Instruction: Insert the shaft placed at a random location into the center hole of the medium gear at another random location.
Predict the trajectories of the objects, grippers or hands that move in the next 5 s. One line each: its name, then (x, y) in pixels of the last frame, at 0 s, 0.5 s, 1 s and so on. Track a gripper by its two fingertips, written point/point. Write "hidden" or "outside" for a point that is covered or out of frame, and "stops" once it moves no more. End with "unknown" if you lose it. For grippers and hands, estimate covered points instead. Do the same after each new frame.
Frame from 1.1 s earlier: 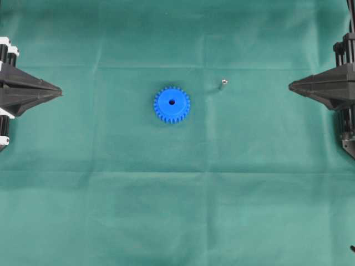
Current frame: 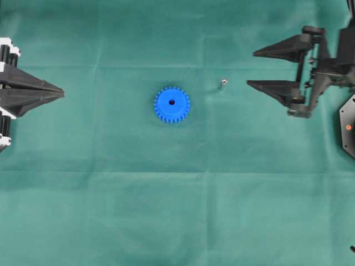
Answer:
small metal shaft: (223, 85) (223, 85) (223, 85) (223, 85) (222, 83) (223, 76) (224, 74) (211, 79) (183, 91) (172, 96) (171, 97)
robot's right gripper: (246, 82)/(251, 50) (227, 88)/(233, 60) (218, 91)/(225, 66) (217, 90)/(223, 68) (219, 82)/(220, 77) (219, 75)/(220, 71) (220, 72)/(221, 67) (210, 76)/(211, 71) (176, 90)/(177, 85) (164, 96)/(165, 91) (166, 97)/(167, 92)

